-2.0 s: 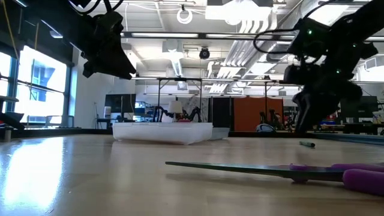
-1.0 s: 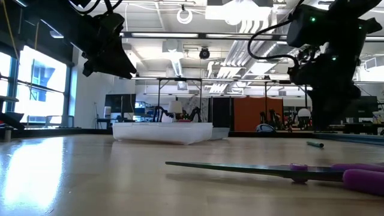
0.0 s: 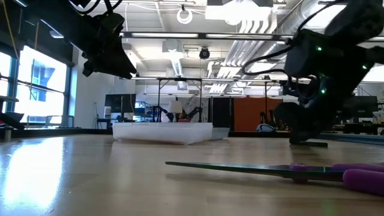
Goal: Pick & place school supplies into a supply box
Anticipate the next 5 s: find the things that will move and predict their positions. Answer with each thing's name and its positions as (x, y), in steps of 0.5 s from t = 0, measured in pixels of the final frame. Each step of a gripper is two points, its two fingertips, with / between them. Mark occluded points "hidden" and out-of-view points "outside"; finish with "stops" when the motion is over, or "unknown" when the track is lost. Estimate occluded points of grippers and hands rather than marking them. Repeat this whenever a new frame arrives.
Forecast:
green marker: (309, 143) (308, 143) (302, 143) (241, 118) (184, 93) hidden hidden hidden hidden hidden hidden
robot's left gripper: (131, 77)/(136, 71) (131, 77)/(136, 71) (131, 77)/(136, 71) (132, 76)/(137, 70) (134, 73)/(139, 66) (134, 73)/(139, 67) (135, 72)/(140, 65) stops
robot's right gripper: (293, 147)/(298, 145) (299, 151)/(303, 150) (301, 151)/(301, 150) (226, 101)/(226, 101) (159, 114)/(160, 114) (162, 111)/(165, 110) (271, 48)/(270, 51) (366, 82)/(356, 87) outside outside outside/(371, 82)

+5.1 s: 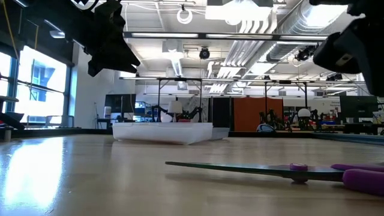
purple-handled scissors: (304, 174) (304, 174) (300, 173) (245, 104) (187, 100) (188, 111) (182, 119) (175, 127) stops
robot's right gripper: outside/(381, 90) outside/(356, 142) outside/(371, 184) (266, 109)/(265, 109) (198, 94)/(198, 94) (202, 104)/(202, 104) (191, 126)/(192, 126) (186, 112)/(190, 107) (210, 100)/(213, 96) (222, 110)/(222, 110) (226, 123)/(226, 123)

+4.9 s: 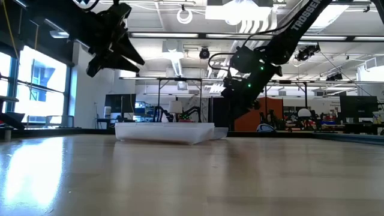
translucent supply box with grey lid: (172, 133) (172, 133) (172, 133) (171, 133) (165, 132) (162, 127) (162, 120) (164, 120) (167, 125) (168, 127) (165, 127)
robot's left gripper: (139, 69)/(144, 60) (144, 108)/(144, 108) (139, 126)/(140, 125) (129, 136)/(130, 135) (126, 138)/(127, 137) (119, 140)/(121, 140) (119, 140)/(121, 139) (129, 135)/(130, 134) (133, 133)/(134, 132) (118, 140)/(118, 140) (127, 135)/(127, 135)
robot's right gripper: (226, 122)/(226, 122) (229, 125)/(229, 125) (229, 127)/(229, 127) (224, 133)/(224, 133) (219, 133)/(219, 133) (211, 126)/(211, 126) (201, 94)/(201, 94) (181, 71)/(181, 71) (176, 65)/(176, 65) (177, 74)/(177, 74) (177, 113)/(177, 113)

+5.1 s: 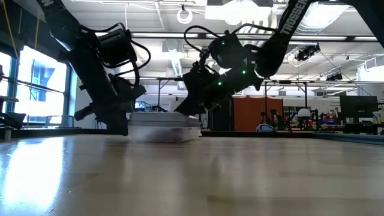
translucent supply box with grey lid: (164, 127) (161, 127) (161, 127) (174, 128) (205, 128) (205, 128) (220, 129) (228, 129) (229, 129) stops
robot's left gripper: (126, 135)/(128, 135) (130, 125)/(131, 124) (151, 102)/(153, 101) (160, 107)/(162, 105) (163, 95)/(165, 92) (166, 101)/(167, 99) (158, 113)/(160, 111) (158, 113)/(160, 112) (164, 81)/(164, 80) (108, 44)/(108, 40) (102, 60)/(102, 59)
robot's right gripper: (178, 120)/(178, 120) (180, 133)/(180, 133) (174, 106)/(174, 106) (200, 115)/(200, 115) (235, 92)/(235, 92) (208, 106)/(208, 106) (244, 115)/(244, 115) (261, 110)/(261, 110) (258, 52)/(258, 52) (304, 35)/(304, 35) (313, 59)/(313, 59)

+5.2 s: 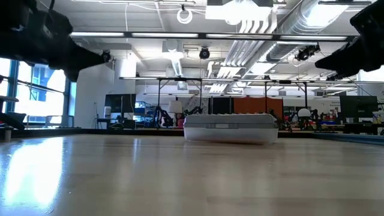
robot's left gripper: (103, 63)/(103, 61) (99, 70)/(98, 68) stops
robot's right gripper: (317, 63)/(317, 63) (324, 58)/(324, 58) (328, 54)/(328, 54) (352, 23)/(352, 23) (339, 31)/(339, 31) (319, 40)/(319, 40) stops

